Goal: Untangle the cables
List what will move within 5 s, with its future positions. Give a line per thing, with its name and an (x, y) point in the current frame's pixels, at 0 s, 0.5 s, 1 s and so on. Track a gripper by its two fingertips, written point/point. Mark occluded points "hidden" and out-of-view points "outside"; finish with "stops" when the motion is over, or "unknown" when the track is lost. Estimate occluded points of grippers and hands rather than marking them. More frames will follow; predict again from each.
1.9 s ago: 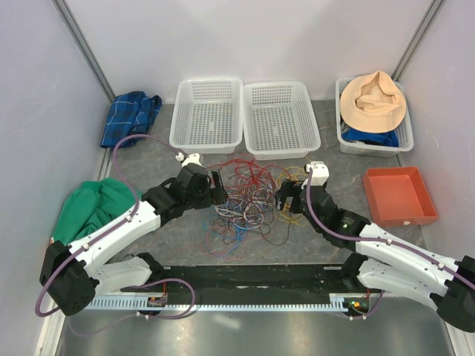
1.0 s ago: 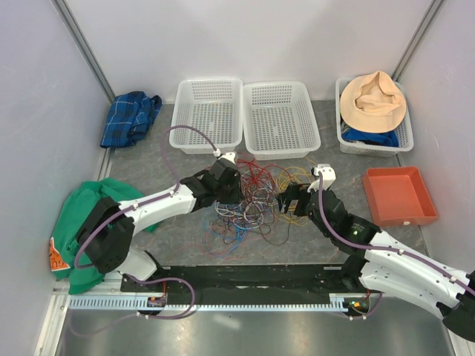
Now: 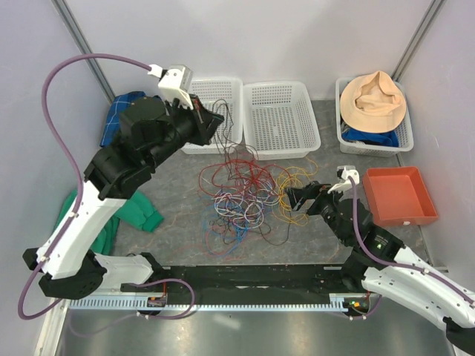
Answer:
thin brown cable: (235, 150) (237, 143) (245, 150) (239, 153) (242, 158) (244, 159) (251, 160) (288, 145) (288, 157) (281, 154) (275, 148)
robot's left gripper: (223, 117)/(223, 117) (232, 108)/(232, 108) (243, 130)/(243, 130) (231, 134)/(231, 134) (240, 144)/(240, 144) (243, 147)/(243, 147) (234, 145)/(234, 145) (211, 142)/(230, 145) (224, 155)/(242, 162) (257, 166)/(268, 178) (278, 171)/(282, 181)
robot's right gripper: (287, 188)/(307, 187) (273, 177)/(293, 172) (255, 157)/(275, 152) (294, 146)/(314, 146) (258, 146)/(276, 139) (249, 144)/(252, 143) (278, 141)/(278, 141) (326, 135)/(326, 135) (316, 136)/(316, 136) (305, 128)/(305, 128) (294, 132)/(294, 132)

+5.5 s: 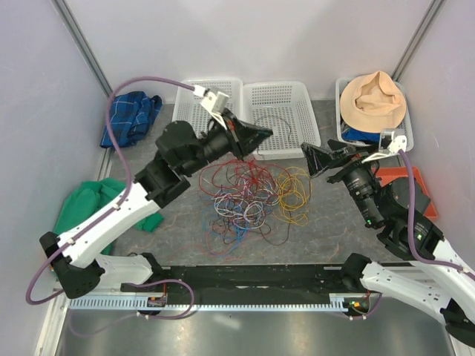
thin brown cable: (269, 141) (253, 112) (222, 82) (209, 76) (211, 108) (215, 114) stops
thin brown cable: (243, 187) (243, 187) (243, 187) (243, 187) (243, 187) (243, 187) (243, 187) (243, 184) (238, 141) (226, 113) (217, 104)
robot's left gripper: (272, 131)/(272, 131) (246, 76)/(246, 76) (207, 36)/(207, 36) (191, 9)/(191, 9) (199, 70)/(222, 63) (237, 141)/(263, 144) (231, 178)/(254, 180) (239, 169)/(239, 169) (230, 110)/(230, 110) (219, 50)/(219, 50) outside
robot's right gripper: (305, 142)/(329, 140) (295, 165)/(320, 164) (293, 169)/(317, 168) (284, 172)/(307, 170) (279, 175)/(303, 172) (279, 184)/(302, 182) (284, 187)/(306, 186) (286, 189)/(307, 189) (282, 191)/(303, 189) (274, 192)/(293, 187) (275, 191)/(294, 186)

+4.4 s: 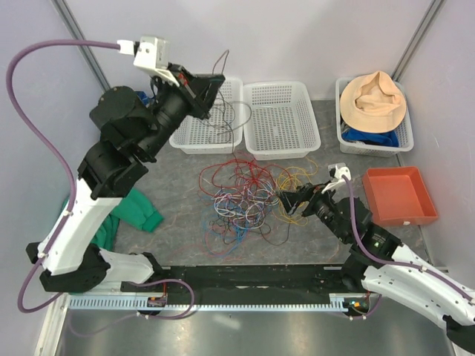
thin brown cable: (228, 115) (219, 106) (214, 100) (211, 102) (210, 119) (208, 125) stops
thin brown cable: (257, 208) (257, 208) (257, 208) (257, 208) (257, 208) (257, 208) (257, 208) (252, 181) (242, 138) (231, 97) (235, 93)
robot's left gripper: (223, 75)/(223, 75) (189, 6)/(189, 6) (200, 7)/(200, 7) (194, 23)/(194, 23) (196, 66)/(223, 62) (242, 177)/(265, 181) (249, 201)/(265, 205) (256, 191)/(256, 191) (229, 97)/(229, 97) (217, 37)/(217, 37) (233, 45)/(233, 45)
robot's right gripper: (278, 191)/(297, 187) (274, 191)/(293, 186) (279, 190)/(299, 185) (276, 188)/(298, 183) (277, 187)/(299, 182) (283, 188)/(304, 184) (288, 191)/(308, 189) (288, 192)/(309, 190) (291, 192)/(311, 190) (290, 193)/(310, 191) (258, 174)/(278, 168)

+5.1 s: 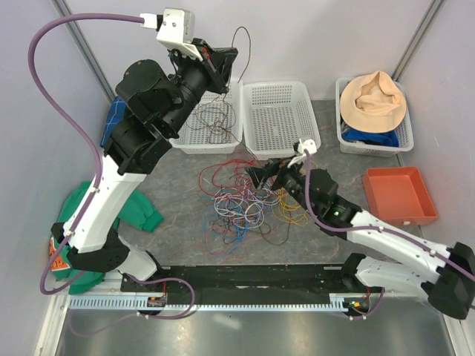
thin brown cable: (237, 95) (237, 100) (249, 128) (287, 155) (287, 166) (286, 171) (279, 157) (259, 108) (241, 83) (224, 82) (217, 97)
robot's left gripper: (236, 49)/(236, 49) (238, 59)/(238, 59) (218, 91)/(229, 93) (214, 156)/(238, 160) (253, 155)/(262, 174) (269, 157)/(276, 177) (291, 163)/(291, 163) (266, 110)/(266, 110) (223, 34)/(223, 34) (203, 50)/(203, 50) (200, 67)/(204, 66)
robot's right gripper: (248, 166)/(269, 159) (226, 142)/(249, 135) (260, 134)/(260, 134) (293, 126)/(293, 126) (285, 138)/(285, 138) (279, 146)/(279, 146) (275, 151)/(282, 149) (295, 163)/(321, 160) (299, 171)/(325, 169) (285, 177)/(311, 174) (276, 178)/(302, 174)

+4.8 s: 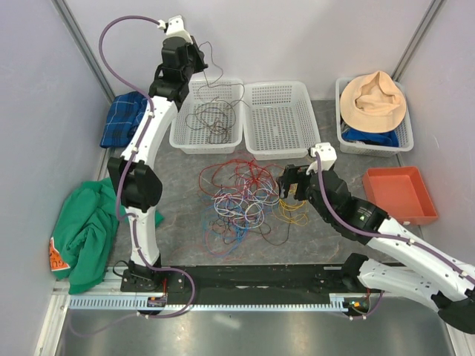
thin brown cable: (220, 88) (213, 109) (210, 120) stops
thick red cable: (242, 177) (242, 177) (242, 177) (242, 177) (243, 177) (249, 178) (256, 182) (258, 184) (258, 184) (257, 180) (265, 174)
white cable: (246, 207) (246, 207) (246, 207) (246, 207) (247, 207) (252, 204) (256, 206) (257, 210) (256, 211) stops
blue cable: (232, 222) (232, 222) (232, 222) (232, 222) (234, 223) (241, 222) (249, 225) (251, 229) (250, 230) (250, 230) (247, 233)
robot's left gripper: (202, 54)/(202, 54) (186, 80)/(209, 73) (222, 117)/(248, 114) (215, 190)/(239, 187) (221, 205)/(236, 202) (237, 196)/(237, 196) (253, 198)/(253, 198) (255, 202)/(255, 202) (255, 202)/(255, 202) (255, 202)/(255, 202) (245, 201)/(245, 201)
robot's right gripper: (279, 177)/(305, 174) (280, 179)/(305, 176) (280, 186)/(305, 184) (281, 196)/(304, 194) (281, 198)/(304, 197) (286, 197)/(308, 196) (286, 184)/(305, 180) (263, 194)/(276, 186) (260, 202)/(271, 194) (259, 195)/(259, 194) (288, 179)/(288, 179)

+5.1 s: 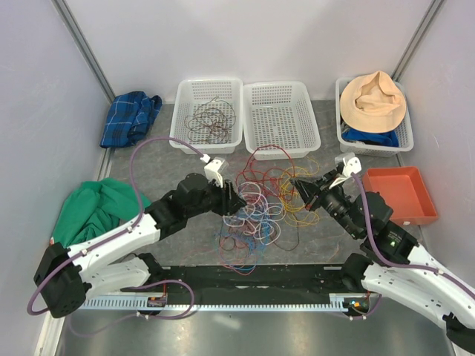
thick red cable: (267, 173) (273, 168) (277, 165) (279, 165) (282, 158) (275, 123) (274, 105) (268, 108) (260, 110) (268, 114) (276, 115)
white cable: (253, 214) (247, 217) stops
robot's left gripper: (238, 199)/(245, 202) (219, 183)/(240, 185) (236, 181)/(255, 184) (239, 178)/(261, 181) (250, 165)/(250, 165) (237, 106)/(237, 106) (250, 65)/(250, 65) (249, 48)/(249, 48) (259, 48)/(259, 48) (256, 46)/(256, 46) (262, 55)/(262, 55)
robot's right gripper: (292, 178)/(292, 178) (301, 162)/(301, 162) (305, 156)/(305, 156) (307, 158)/(307, 158) (316, 161)/(316, 161) (320, 155)/(320, 155) (294, 143)/(294, 143) (286, 156)/(286, 156) (258, 164)/(275, 157) (276, 165)/(294, 157) (301, 177)/(318, 165)

